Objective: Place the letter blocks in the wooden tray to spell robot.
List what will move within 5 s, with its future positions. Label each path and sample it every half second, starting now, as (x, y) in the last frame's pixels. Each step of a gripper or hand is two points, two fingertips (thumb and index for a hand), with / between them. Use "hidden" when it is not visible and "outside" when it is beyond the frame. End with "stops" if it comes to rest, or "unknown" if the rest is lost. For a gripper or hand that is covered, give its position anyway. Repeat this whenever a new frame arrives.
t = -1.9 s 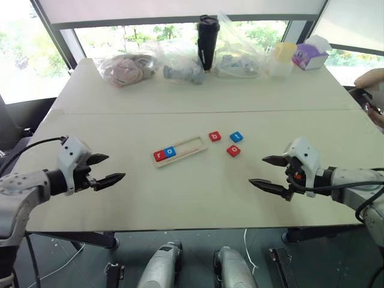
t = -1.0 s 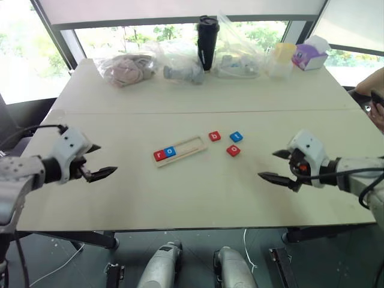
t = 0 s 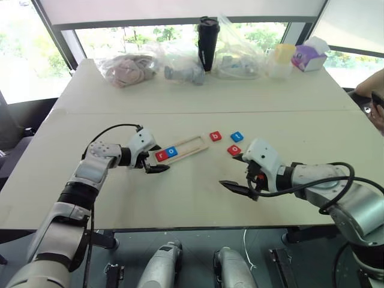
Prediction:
wooden tray: (181, 151) (182, 152) (181, 176) (180, 181) (174, 181) stops
red letter r block: (161, 156) (163, 156) (160, 175) (159, 179) (154, 179) stops
blue letter o block: (172, 152) (174, 152) (172, 174) (171, 179) (166, 179) stops
red letter b block: (215, 136) (215, 136) (215, 136) (213, 136) (208, 136) (207, 136) (211, 138) (238, 145) (244, 165) (238, 173) (239, 175)
left gripper: (161, 148)/(170, 167) (162, 149)/(170, 166) (161, 167)/(162, 189) (158, 166)/(159, 192) (143, 153)/(149, 177) (133, 134)/(148, 155) (138, 136)/(153, 157) (163, 143)/(175, 166) (168, 150)/(176, 175) (167, 154)/(174, 179) (170, 159)/(174, 187)
right gripper: (232, 158)/(218, 181) (234, 158)/(221, 183) (245, 161)/(232, 183) (243, 156)/(229, 175) (223, 126)/(205, 137) (210, 131)/(198, 140) (213, 134)/(205, 139) (242, 141)/(232, 146) (247, 162)/(237, 166) (257, 143)/(237, 154) (254, 154)/(239, 172)
human hand: (378, 106)/(371, 104) (377, 106)/(371, 105) (377, 106)/(371, 106) (375, 105)/(369, 104) (367, 100)/(360, 99) stops

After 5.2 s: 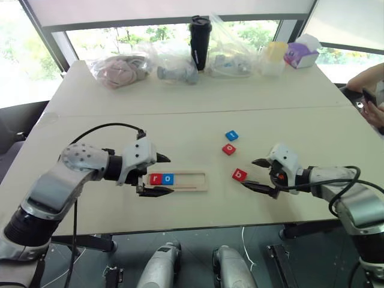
red letter b block: (239, 175) (240, 175) (240, 175) (194, 164) (184, 173) (179, 175) (178, 176) (178, 177) (175, 179) (175, 177) (176, 172)
left gripper: (171, 161)/(175, 191) (175, 163)/(178, 192) (172, 161)/(176, 190) (140, 164)/(145, 192) (142, 170)/(148, 198) (144, 170)/(151, 198) (145, 168)/(153, 195) (146, 167)/(153, 195) stops
right gripper: (251, 163)/(241, 183) (245, 163)/(233, 182) (243, 170)/(236, 179) (196, 157)/(192, 170) (185, 165)/(182, 179) (180, 168)/(178, 181) (179, 168)/(177, 181) (179, 169)/(178, 183) (176, 171)/(173, 186) (175, 168)/(173, 185) (174, 157)/(173, 184)

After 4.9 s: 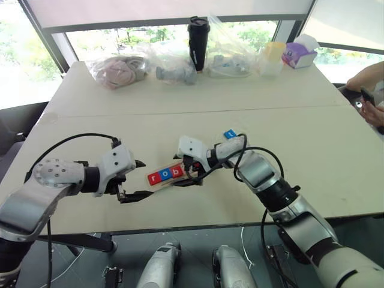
left gripper: (146, 166)/(154, 193) (149, 164)/(156, 191) (148, 164)/(155, 191) (148, 165)/(155, 192) (148, 165)/(156, 192) (148, 164)/(155, 191) (150, 158)/(158, 185) (155, 143)/(165, 168) (161, 149)/(170, 175) stops
right gripper: (173, 158)/(172, 184) (178, 155)/(176, 181) (177, 152)/(173, 176) (178, 142)/(177, 167) (187, 139)/(182, 164) (181, 142)/(177, 166) (208, 127)/(200, 149) (243, 129)/(225, 141) (230, 146)/(214, 157) (231, 144)/(221, 151) (231, 143)/(219, 150)

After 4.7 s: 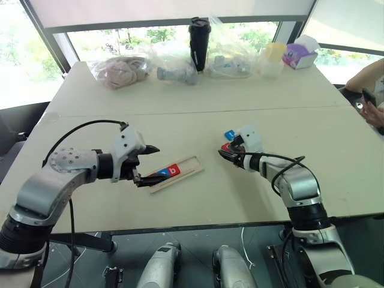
red letter o block: (227, 148) (227, 147) (231, 145) (236, 153) (235, 171) (236, 174) (238, 175) (236, 174) (205, 159) (188, 163) (183, 164)
left gripper: (160, 151)/(169, 177) (160, 151)/(168, 177) (163, 154)/(171, 181) (172, 160)/(178, 188) (172, 161)/(177, 189) (164, 161)/(168, 189) (155, 163)/(160, 191) (153, 164)/(157, 192) (144, 166)/(150, 193) (142, 166)/(150, 193) (141, 165)/(150, 192)
right gripper: (230, 143)/(218, 151) (231, 143)/(220, 150) (237, 142)/(226, 147) (242, 150)/(230, 155) (244, 162)/(231, 171) (249, 156)/(237, 173) (241, 160)/(241, 185) (239, 167)/(238, 181) (209, 153)/(209, 165) (190, 156)/(193, 168) (184, 157)/(187, 168)

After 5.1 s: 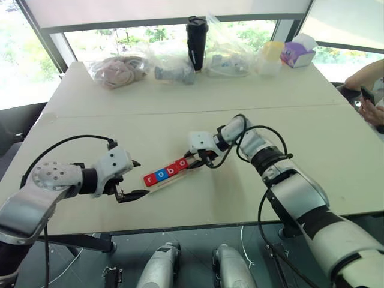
blue letter t block: hidden hidden hidden (229, 134) (226, 134) (225, 134) (234, 136) (235, 156) (235, 171) (235, 173) (222, 171)
left gripper: (141, 165)/(150, 191) (143, 164)/(151, 191) (144, 162)/(153, 188) (145, 157)/(155, 183) (152, 142)/(163, 168) (154, 130)/(167, 154) (158, 136)/(172, 159) (168, 153)/(178, 179) (168, 159)/(177, 185) (168, 160)/(174, 188) (164, 159)/(170, 187)
right gripper: (184, 157)/(187, 168) (181, 158)/(186, 170) (178, 144)/(185, 165) (226, 112)/(213, 126) (236, 121)/(221, 131) (230, 128)/(217, 138) (238, 133)/(227, 141) (239, 153)/(229, 159) (239, 155)/(222, 164) (241, 161)/(232, 182) (227, 162)/(223, 182)

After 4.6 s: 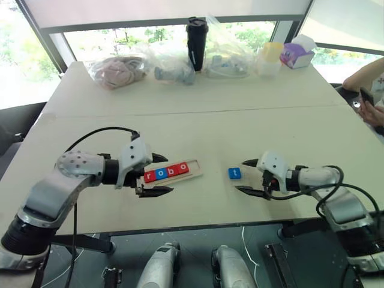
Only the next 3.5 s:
blue letter t block: (235, 173) (219, 171) (203, 168) (195, 165) (192, 164) (190, 165) stops
left gripper: (169, 160)/(174, 189) (163, 159)/(169, 187) (157, 158)/(165, 184) (153, 157)/(162, 183) (151, 155)/(162, 181) (151, 153)/(161, 179) stops
right gripper: (242, 163)/(235, 187) (224, 162)/(220, 181) (206, 160)/(206, 176) (197, 158)/(199, 171) (193, 157)/(196, 169) (191, 158)/(194, 170) (186, 157)/(190, 175) (183, 151)/(187, 174)

